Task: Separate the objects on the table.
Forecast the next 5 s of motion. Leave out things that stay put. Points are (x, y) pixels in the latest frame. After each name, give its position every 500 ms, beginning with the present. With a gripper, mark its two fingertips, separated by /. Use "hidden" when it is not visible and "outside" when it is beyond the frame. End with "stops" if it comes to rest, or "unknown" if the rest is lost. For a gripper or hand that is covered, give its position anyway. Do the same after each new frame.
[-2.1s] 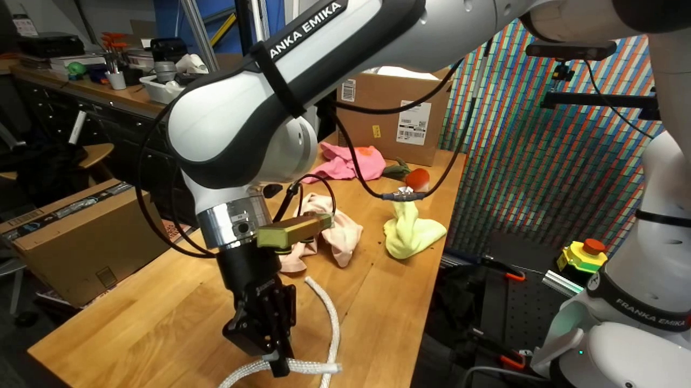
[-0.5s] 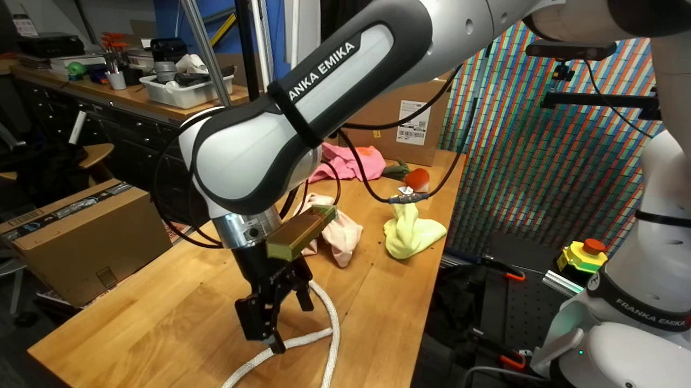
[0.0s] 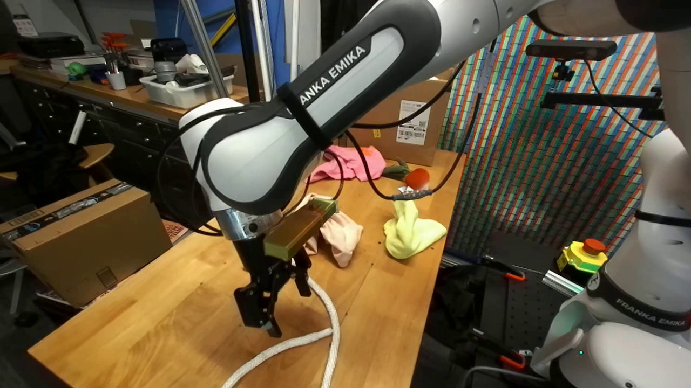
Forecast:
gripper: (305, 294)/(278, 331) (306, 277)/(276, 313) (321, 277)/(288, 311) (326, 285)/(289, 314) (338, 273)/(303, 298) (336, 280)/(299, 305) (340, 292)/(302, 319) (344, 294)/(306, 321) (346, 283)/(309, 307) stops

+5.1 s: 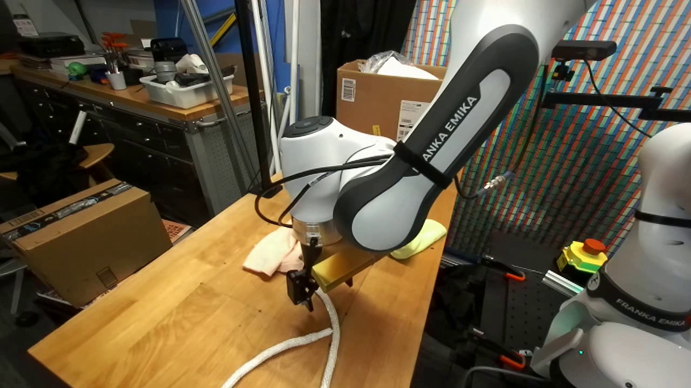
white braided rope: (300, 348) (300, 348) (300, 348) (300, 348) (300, 348) (299, 347) (299, 348) (298, 353) (297, 362) stops
gripper: (346, 283)/(310, 306) (345, 286)/(310, 308) (343, 288)/(309, 311) (343, 290)/(308, 314) (332, 295)/(310, 311) (320, 299)/(316, 301) (319, 297)/(316, 300) (313, 305)/(310, 309) (308, 325)/(305, 329) (312, 337)/(309, 344) (323, 309)/(309, 339)

